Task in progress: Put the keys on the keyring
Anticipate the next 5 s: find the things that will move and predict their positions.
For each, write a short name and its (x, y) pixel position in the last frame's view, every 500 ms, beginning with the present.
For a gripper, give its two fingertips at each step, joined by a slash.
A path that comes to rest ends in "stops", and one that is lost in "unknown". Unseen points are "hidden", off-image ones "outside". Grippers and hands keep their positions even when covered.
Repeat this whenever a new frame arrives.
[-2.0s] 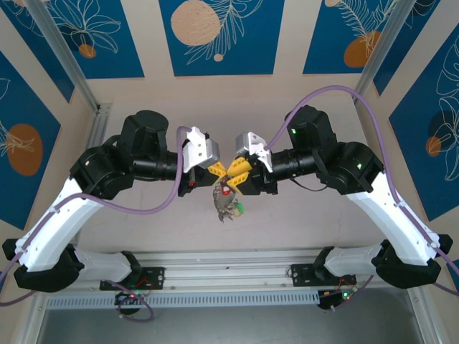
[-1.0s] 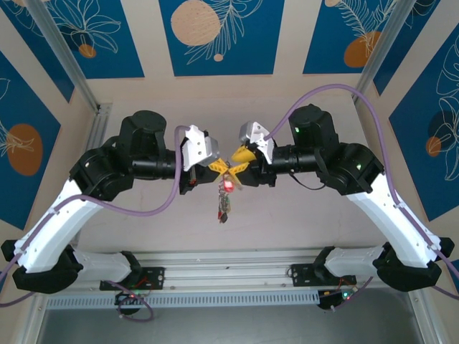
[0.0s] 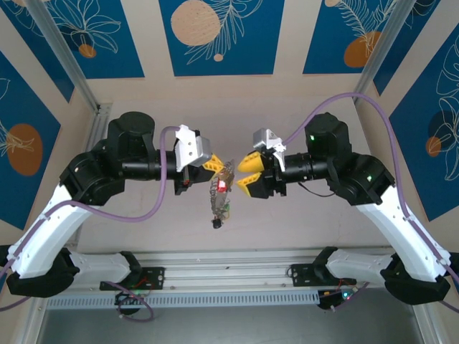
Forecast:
metal keyring plate with keys: (221, 192) (224, 182) (219, 189) (222, 191) (223, 193) (223, 193) (223, 192) (222, 191) (237, 182) (237, 178) (233, 182)
key with red tag: (222, 184) (226, 181) (223, 180) (228, 180) (231, 180) (232, 177) (233, 173) (235, 168) (239, 162) stops
robot's left gripper: (221, 168)/(221, 168) (223, 164)/(223, 164) (222, 164)/(222, 164) (221, 164)/(221, 164) (218, 166)/(218, 167) (217, 168)/(217, 169) (212, 164)/(212, 165) (216, 158)/(219, 168) (218, 161)/(221, 173) (225, 157)/(229, 169) (231, 156)/(234, 167)
robot's right gripper: (238, 176)/(241, 163) (228, 179)/(230, 168) (226, 172)/(226, 172) (231, 172)/(231, 172) (236, 174)/(236, 174) (233, 172)/(233, 171) (235, 171)/(235, 171) (240, 162)/(240, 162) (245, 155)/(245, 154) stops

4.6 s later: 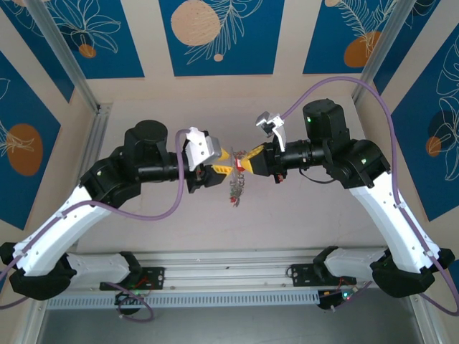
key with red tag: (240, 163) (240, 163) (240, 163) (240, 163) (240, 163) (242, 163) (242, 161) (236, 161) (234, 162) (238, 160) (243, 146)
robot's left gripper: (227, 157)/(230, 169) (231, 156)/(234, 166) (232, 158)/(233, 161) (232, 153)/(235, 160) (234, 158)/(235, 158) (228, 167)/(228, 168) (224, 163)/(226, 169) (227, 160)/(230, 166) (229, 158)/(231, 163) (228, 157)/(230, 163) (227, 159)/(229, 166)
robot's right gripper: (245, 157)/(245, 157) (245, 158)/(245, 158) (245, 157)/(245, 157) (245, 159)/(245, 159) (246, 157)/(246, 157) (249, 157)/(249, 157) (248, 155)/(249, 155) (241, 154)/(241, 154) (239, 156)/(240, 156) (243, 158)/(243, 158) (251, 141)/(251, 141)

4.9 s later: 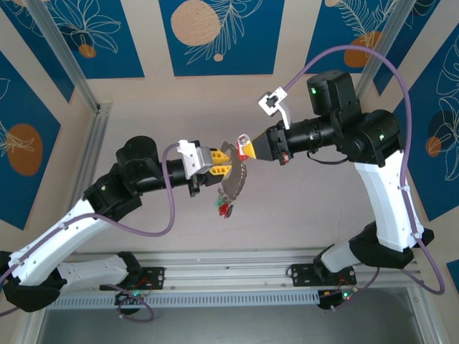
metal keyring plate with keys: (232, 176) (244, 156) (250, 154) (254, 156) (259, 157) (255, 157) (249, 157) (244, 157) (246, 163) (248, 170) (246, 164)
key with red tag: (242, 148) (248, 136) (251, 133) (254, 133) (256, 133) (257, 133) (258, 134) (259, 135) (261, 143) (263, 150) (264, 150)
robot's left gripper: (228, 159)/(230, 166) (229, 160)/(232, 169) (237, 146)/(242, 157) (238, 136)/(243, 148) (242, 125)/(247, 137) (248, 122)/(254, 134) (253, 127)/(253, 128) (247, 130)/(247, 130) (246, 134)/(246, 134) (247, 136)/(247, 136) (248, 140)/(248, 141)
robot's right gripper: (248, 145)/(248, 145) (253, 134)/(253, 134) (256, 130)/(256, 130) (257, 129)/(257, 129) (259, 129)/(259, 130) (259, 128)/(259, 128) (259, 128)/(259, 128) (263, 131)/(263, 131) (263, 138)/(263, 138) (265, 146)/(265, 146) (266, 145)/(266, 145)

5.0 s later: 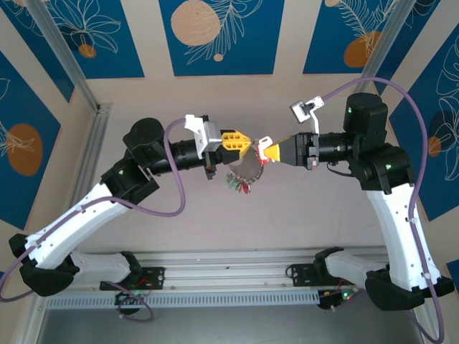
metal keyring plate with keys: (246, 164) (245, 173) (232, 179) (229, 180) (233, 177) (229, 180) (225, 183) (223, 184) (225, 185) (229, 183) (230, 180)
key with red tag: (264, 150) (263, 153) (247, 157) (239, 160) (239, 162) (236, 165) (233, 167) (232, 168) (232, 168) (236, 166) (241, 165)
robot's left gripper: (248, 140)/(248, 141) (245, 144)/(245, 145) (230, 145)/(230, 145) (228, 148)/(228, 149) (227, 150)/(227, 150) (227, 153)/(227, 154) stops
robot's right gripper: (266, 145)/(266, 145) (265, 147)/(265, 147) (267, 144)/(270, 146) (257, 163)/(257, 157) (243, 166)/(245, 154) (235, 162)/(238, 151) (236, 159)/(239, 147) (231, 166)/(233, 156) (229, 170)/(230, 163) (237, 167)/(237, 166) (241, 157)/(241, 157)

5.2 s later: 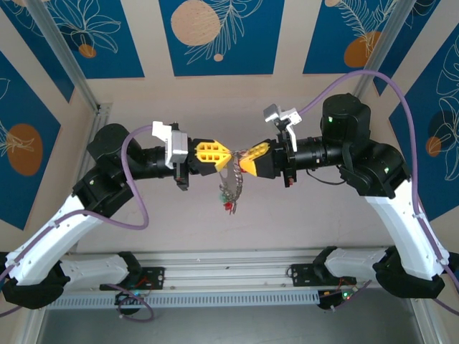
metal keyring plate with keys: (231, 178) (231, 183) (230, 185) (224, 192) (224, 187) (227, 195) (225, 193) (226, 183) (235, 183) (226, 188) (224, 195)
key with red tag: (242, 164) (241, 166) (236, 167) (229, 170) (231, 170) (232, 174) (232, 178) (234, 176) (238, 174) (231, 176) (231, 178)
robot's left gripper: (229, 154)/(229, 154) (230, 155)/(230, 155) (229, 155)/(229, 156) (221, 157)/(221, 157) (224, 158)/(224, 158) (226, 158)/(226, 159) (227, 162)/(227, 162) (227, 160)/(227, 161) (206, 133)/(209, 152) (220, 154)/(224, 170) (223, 163)/(224, 171)
robot's right gripper: (243, 153)/(243, 153) (240, 157)/(240, 157) (239, 158)/(241, 154) (271, 172)/(274, 157) (230, 172)/(233, 155) (236, 164)/(239, 148) (234, 157)/(236, 147) (235, 152)/(235, 152) (244, 151)/(244, 151) (235, 158)/(235, 158) (236, 158)/(236, 158)

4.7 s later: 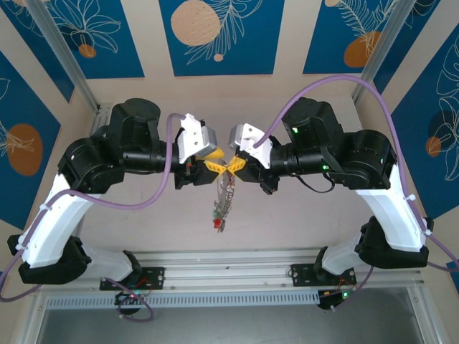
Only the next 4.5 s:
metal keyring plate with keys: (225, 194) (223, 195) (225, 193) (228, 193) (228, 196) (228, 194) (232, 199) (235, 201) (230, 199) (227, 195)
key with red tag: (231, 177) (231, 179) (233, 180) (234, 183) (233, 185) (233, 183) (233, 183) (234, 183) (235, 185) (233, 187)
robot's left gripper: (221, 157)/(224, 170) (223, 163)/(225, 172) (225, 169)/(225, 169) (227, 170)/(227, 170) (225, 175)/(225, 175) stops
robot's right gripper: (235, 160)/(235, 160) (236, 159)/(236, 159) (236, 160)/(236, 160) (237, 161)/(238, 160) (248, 166)/(253, 152) (244, 165)/(248, 153) (242, 169)/(245, 160) (240, 168)/(241, 163) (240, 167)/(240, 165) (237, 171)/(237, 169)

